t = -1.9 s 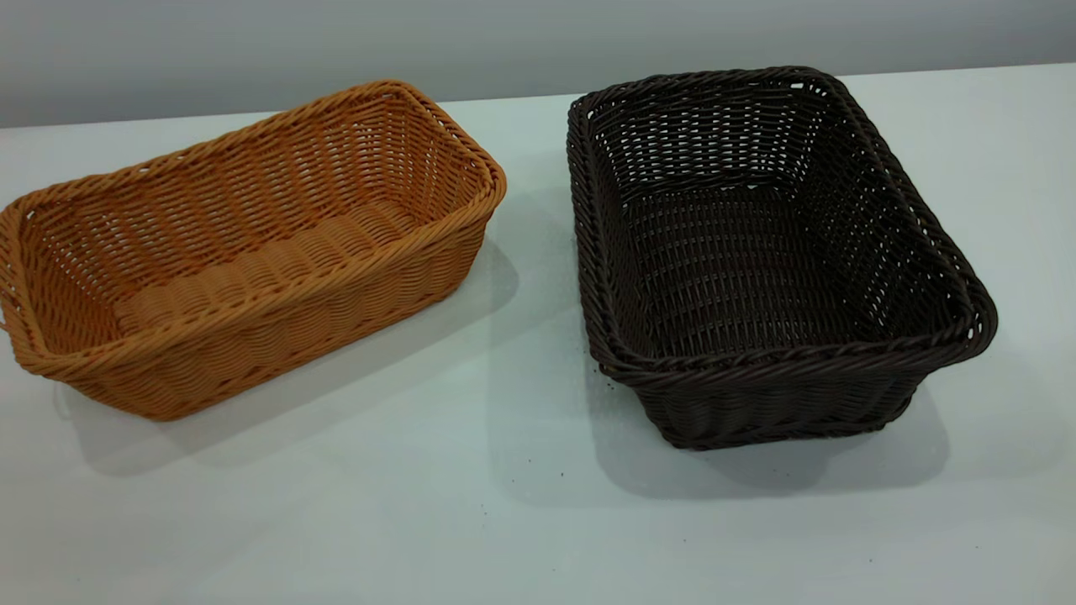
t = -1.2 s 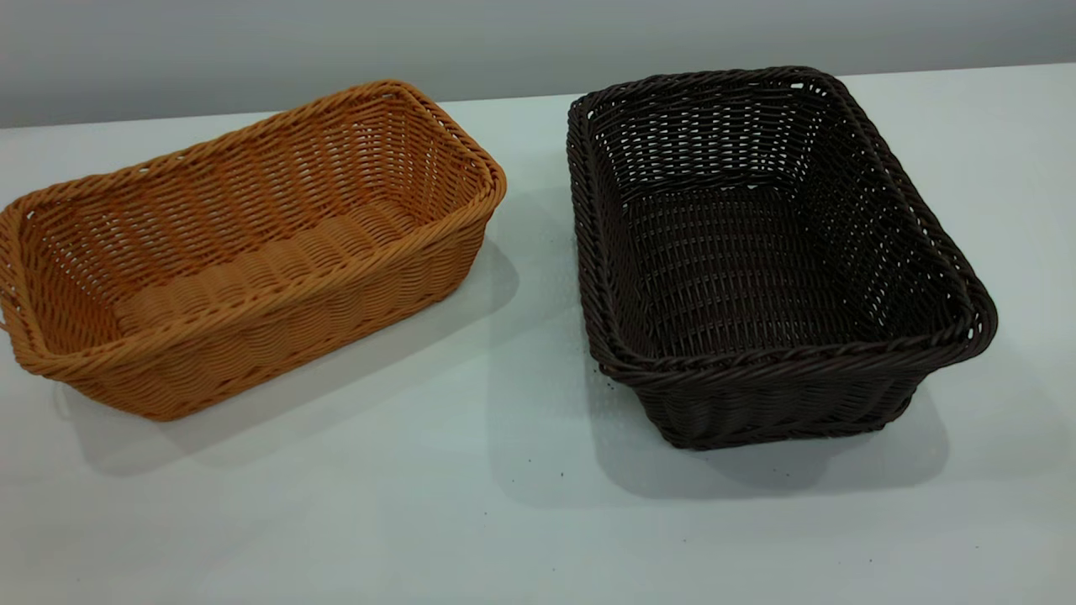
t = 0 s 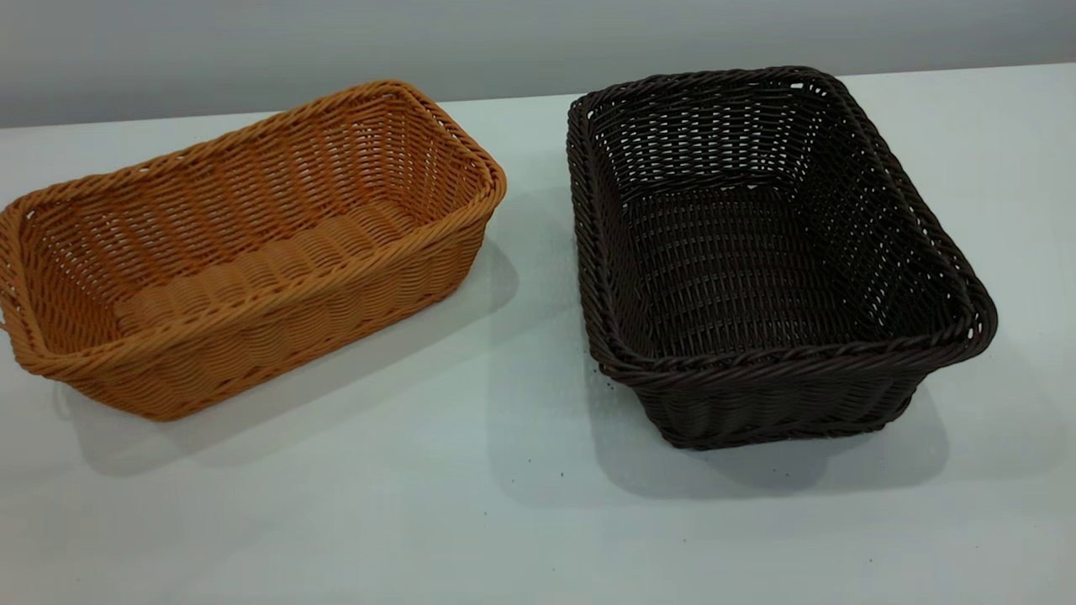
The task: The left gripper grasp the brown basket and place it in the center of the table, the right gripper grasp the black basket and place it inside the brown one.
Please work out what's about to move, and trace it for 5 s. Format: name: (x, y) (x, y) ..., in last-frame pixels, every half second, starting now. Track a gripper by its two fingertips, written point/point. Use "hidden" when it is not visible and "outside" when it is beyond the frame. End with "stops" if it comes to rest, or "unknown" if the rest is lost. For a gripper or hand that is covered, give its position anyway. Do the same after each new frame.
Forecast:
right gripper: outside outside outside outside outside outside outside outside (940, 59)/(978, 167) (774, 265)/(822, 366) (721, 337)/(764, 435)

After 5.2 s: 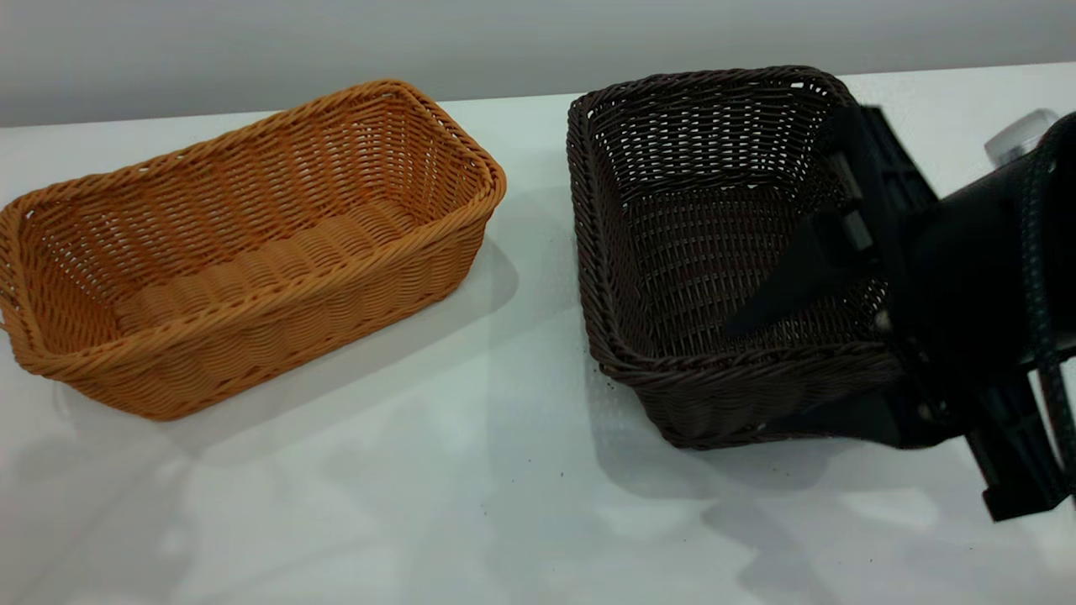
black wicker basket: (772, 257) (772, 257) (772, 257) (776, 257) (778, 254) (774, 248) (775, 247) (778, 250) (782, 243) (783, 171) (790, 109)
left gripper: outside outside outside outside outside outside outside outside (22, 178)/(33, 137) (119, 224)/(134, 188) (208, 255)/(225, 222)
right gripper: (723, 331)/(762, 430) (674, 345)/(720, 431) (624, 290)/(668, 370) (638, 335)/(681, 414) (674, 357)/(719, 434) (746, 343)/(784, 421) (786, 342)/(820, 417) (798, 351)/(830, 421) (814, 350)/(845, 414) (853, 285)/(888, 331) (876, 227)/(912, 265)

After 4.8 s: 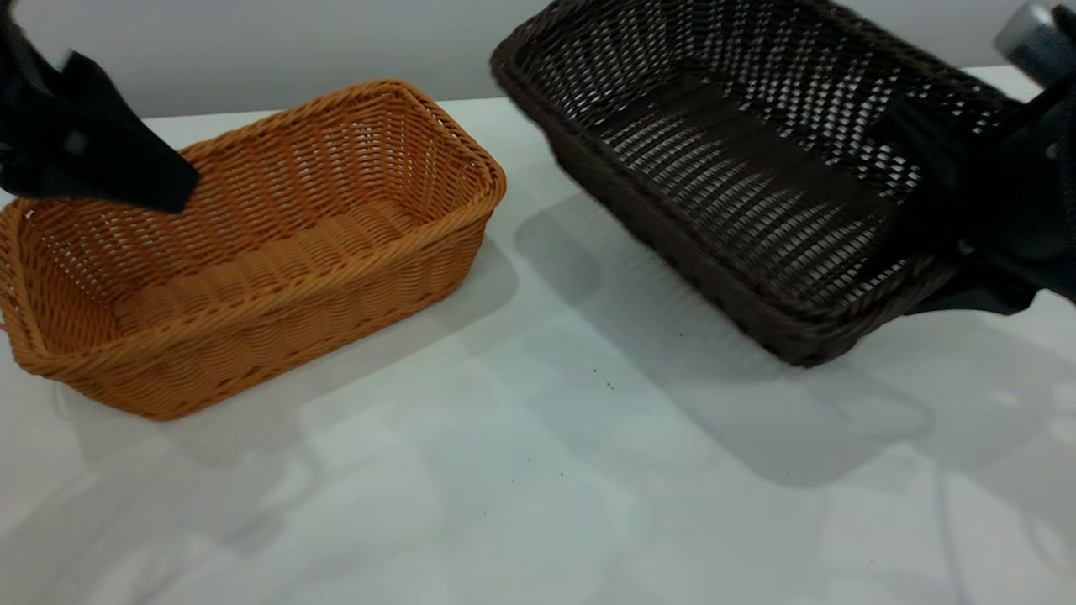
brown wicker basket: (252, 250) (252, 250) (252, 250) (252, 250) (293, 265) (378, 296) (462, 326) (501, 325) (509, 334) (509, 342) (509, 344)
black wicker basket: (770, 155) (810, 63) (799, 53) (789, 42) (780, 31) (774, 17) (767, 4) (757, 2) (751, 4) (729, 12) (699, 21)
left gripper: (178, 210)/(195, 175) (240, 300)/(256, 269) (265, 313)/(268, 277) (290, 327)/(280, 285) (333, 359)/(318, 313) (395, 409)/(385, 362) (457, 459)/(453, 411) (494, 472)/(491, 422) (500, 473)/(499, 420) outside outside
right gripper: (859, 276)/(896, 314) (893, 178)/(928, 215) (887, 166)/(924, 203) (881, 154)/(920, 191) (877, 136)/(919, 170) (877, 111)/(921, 140) (876, 85)/(922, 110) (875, 82)/(922, 105) (872, 86)/(919, 110) (867, 86)/(914, 108) (862, 83)/(909, 105)

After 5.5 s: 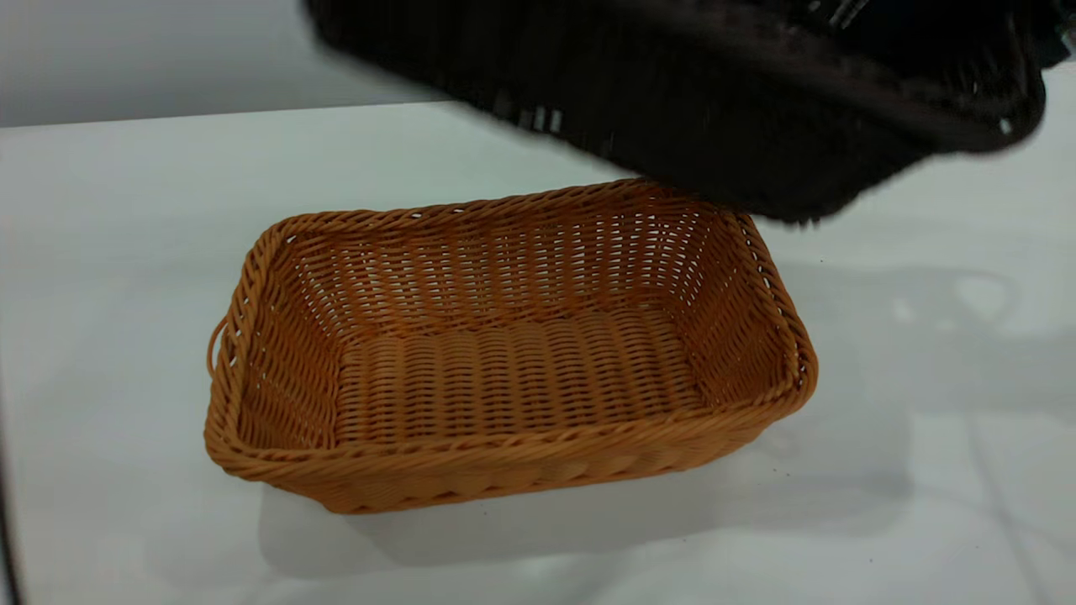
brown wicker basket: (509, 346) (509, 346) (509, 346) (511, 343) (512, 340) (513, 339) (513, 339) (531, 337) (557, 334) (577, 331) (577, 331)
black wicker basket: (669, 30) (473, 99) (466, 183) (478, 214) (490, 245) (501, 264) (509, 278) (531, 279) (559, 275) (580, 272) (580, 272)
right gripper: (857, 81)/(904, 101) (719, 137)/(774, 157) (689, 218)/(746, 232) (694, 242)/(749, 252) (698, 265)/(752, 272) (699, 266)/(753, 272) (687, 248)/(767, 258) (709, 232)/(799, 239) (749, 220)/(837, 219) (773, 184)/(856, 178) (763, 131)/(842, 128)

